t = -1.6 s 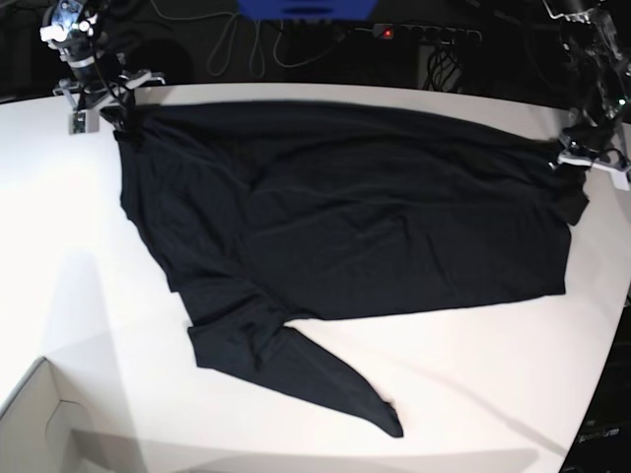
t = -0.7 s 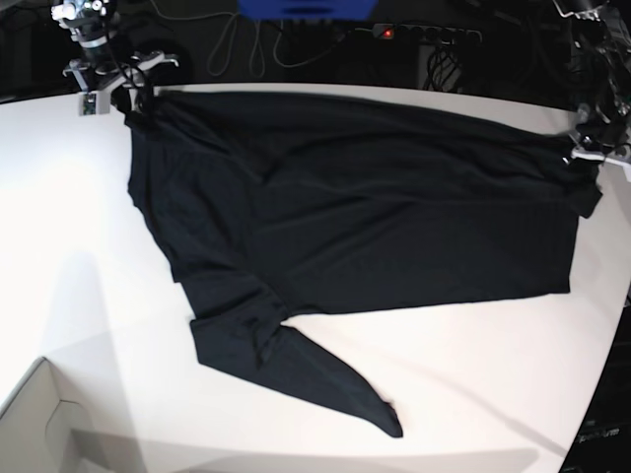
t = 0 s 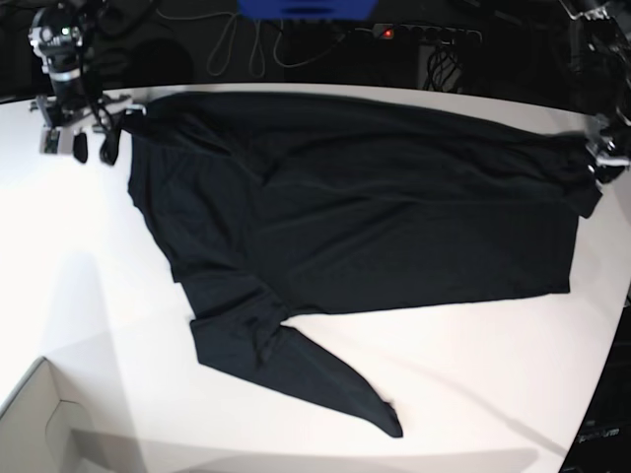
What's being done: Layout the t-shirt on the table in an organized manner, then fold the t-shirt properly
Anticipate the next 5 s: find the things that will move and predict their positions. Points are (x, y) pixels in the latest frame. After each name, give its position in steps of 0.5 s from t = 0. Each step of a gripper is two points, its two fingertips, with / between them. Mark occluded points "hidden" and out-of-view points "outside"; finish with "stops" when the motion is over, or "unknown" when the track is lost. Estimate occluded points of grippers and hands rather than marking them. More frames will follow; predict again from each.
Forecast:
black long-sleeved t-shirt: (336, 219) (336, 219) (336, 219) (336, 219) (336, 219) (335, 215) (334, 211) (331, 201) (327, 191) (321, 184) (321, 181)
robot's left gripper: (617, 163)/(599, 178) (614, 249)/(594, 266) (597, 270)/(564, 299) (583, 263)/(547, 287) (569, 279)/(529, 298) (542, 292)/(540, 293) (537, 310)/(534, 310) (550, 298)/(548, 299) (550, 252)/(547, 253) (571, 214)/(569, 215) (566, 202)/(565, 203)
robot's right gripper: (109, 154)/(85, 152) (165, 254)/(139, 257) (204, 299)/(175, 301) (213, 298)/(190, 299) (220, 289)/(218, 289) (217, 290)/(215, 290) (184, 289)/(182, 289) (160, 255)/(157, 255) (160, 198)/(158, 199) (169, 175)/(166, 176) (185, 150)/(183, 151)

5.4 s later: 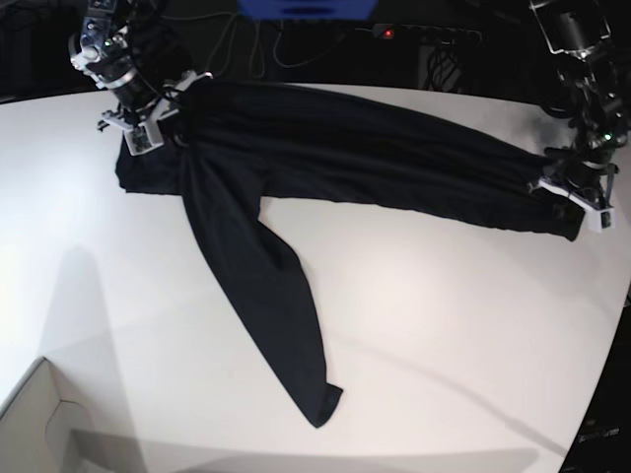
black long-sleeved t-shirt: (321, 178) (321, 178) (321, 178) (321, 178) (322, 178) (327, 172) (339, 161) (346, 162) stops
robot's left gripper: (557, 208)/(549, 210) (563, 203)/(541, 208) (563, 203)/(541, 208) (563, 203)/(541, 207) (562, 202)/(540, 207) (561, 203)/(540, 207) (562, 205)/(540, 209) (561, 205)/(540, 209) (562, 205)/(540, 209) (565, 233)/(541, 235) (437, 265)/(406, 257)
robot's right gripper: (184, 141)/(182, 142) (155, 167)/(128, 175) (209, 284)/(183, 293) (262, 312)/(240, 318) (264, 311)/(263, 311) (261, 318)/(259, 318) (408, 226)/(407, 227) (454, 187)/(454, 189) (471, 159)/(463, 181) (319, 269)/(296, 286) (187, 247)/(162, 256)

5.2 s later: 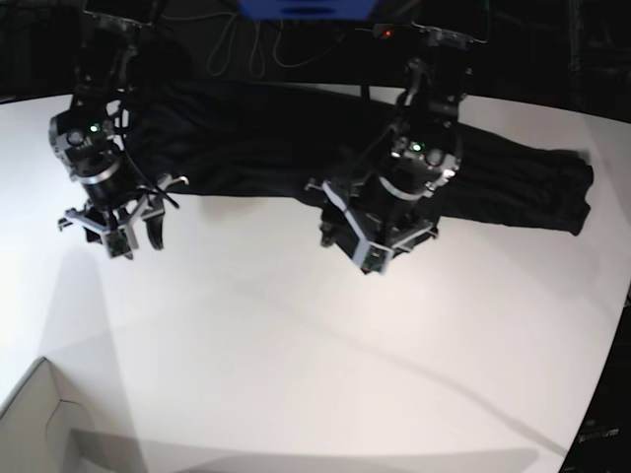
robot's left gripper: (363, 254)/(331, 241) (350, 240)/(320, 229) (344, 237)/(330, 231) (404, 268)/(402, 268) (536, 240)/(534, 240) (585, 221)/(584, 222) (576, 210)/(575, 210) (590, 201)/(580, 207) (606, 190)/(579, 209) (583, 192)/(553, 211) (575, 189)/(559, 200)
robot's right gripper: (156, 244)/(131, 252) (135, 230)/(110, 236) (135, 230)/(110, 236) (136, 229)/(111, 236) (139, 228)/(114, 235) (140, 217)/(115, 224) (132, 203)/(108, 210) (124, 196)/(100, 201) (155, 178)/(131, 183) stops

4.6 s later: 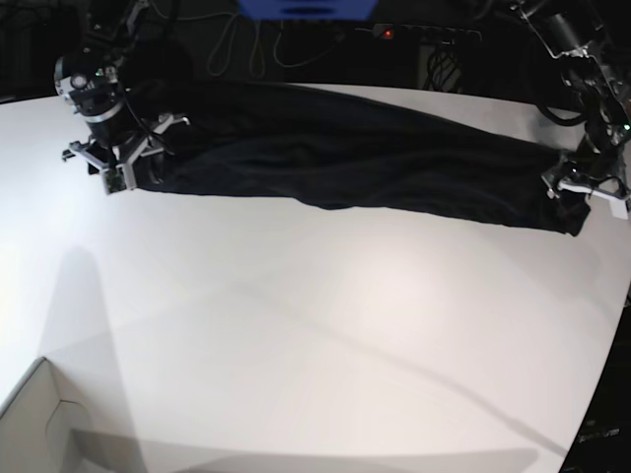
black long-sleeved t-shirt: (346, 156) (346, 156) (372, 158) (381, 162) (363, 159) (340, 155) (331, 151) stops
robot's left gripper: (582, 193)/(552, 212) (569, 193)/(562, 198) (597, 211)/(593, 214) (603, 244)/(599, 246) (502, 248)/(496, 247) (407, 207)/(400, 203) (369, 177)/(364, 173) (380, 199)/(351, 176) (436, 219)/(397, 199) (512, 224)/(474, 219) (567, 235)/(531, 236)
robot's right gripper: (156, 177)/(132, 183) (155, 177)/(131, 183) (156, 178)/(131, 184) (185, 166)/(160, 173) (185, 162)/(160, 168) (185, 162)/(160, 168) (185, 160)/(160, 166) (162, 163)/(137, 169) (161, 148)/(127, 154) (162, 131)/(128, 137) (167, 133)/(133, 138)

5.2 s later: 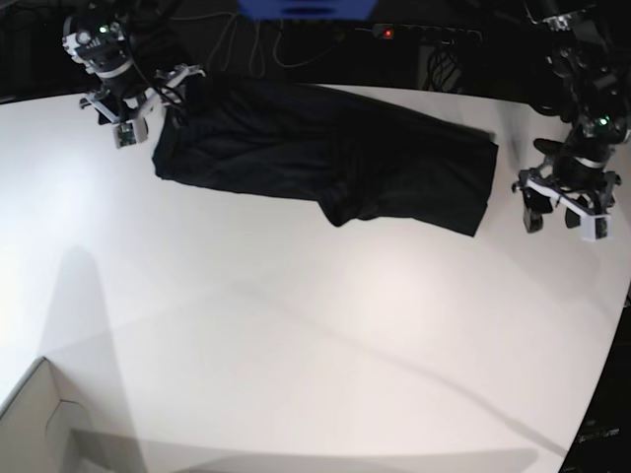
black long-sleeved t-shirt: (326, 151) (326, 151) (327, 151) (322, 159) (317, 167) (312, 174) (312, 174) (312, 174) (312, 175) stops
robot's right gripper: (177, 120)/(144, 127) (190, 126)/(157, 130) (174, 129)/(173, 130) (171, 176)/(169, 176) (151, 208)/(149, 209) (166, 197)/(132, 203) (147, 182)/(106, 192) (172, 161)/(132, 172) (177, 177)/(139, 186) (174, 180)/(135, 189) (174, 193)/(136, 202)

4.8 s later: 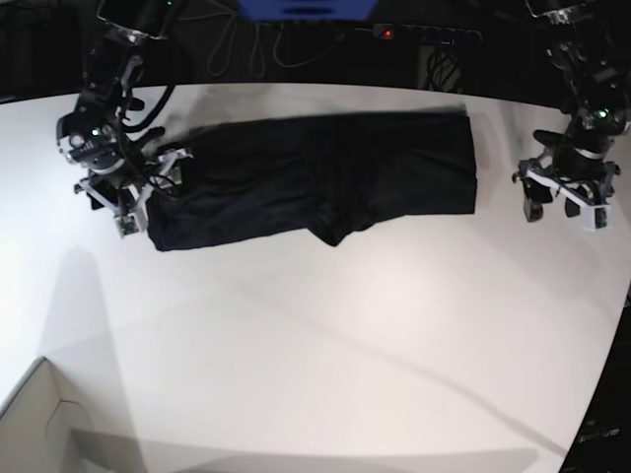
black long-sleeved t-shirt: (315, 177) (317, 177) (317, 178) (319, 178) (325, 179) (331, 179) (336, 179) (362, 177) (386, 173) (398, 171) (400, 168)
robot's left gripper: (563, 215)/(528, 217) (563, 215)/(528, 217) (563, 214)/(528, 217) (563, 214)/(528, 216) (580, 189)/(546, 194) (580, 184)/(547, 189) (579, 184)/(546, 190) (568, 168)/(535, 173) (553, 164)/(519, 170) (537, 168)/(503, 172) (501, 171)/(477, 173)
robot's right gripper: (172, 192)/(133, 201) (176, 194)/(138, 203) (184, 198)/(146, 207) (173, 204)/(170, 205) (171, 228)/(168, 229) (201, 224)/(198, 225) (202, 225)/(199, 227) (289, 200)/(286, 202) (401, 171)/(398, 175) (418, 206)/(415, 209) (475, 170)/(473, 174)

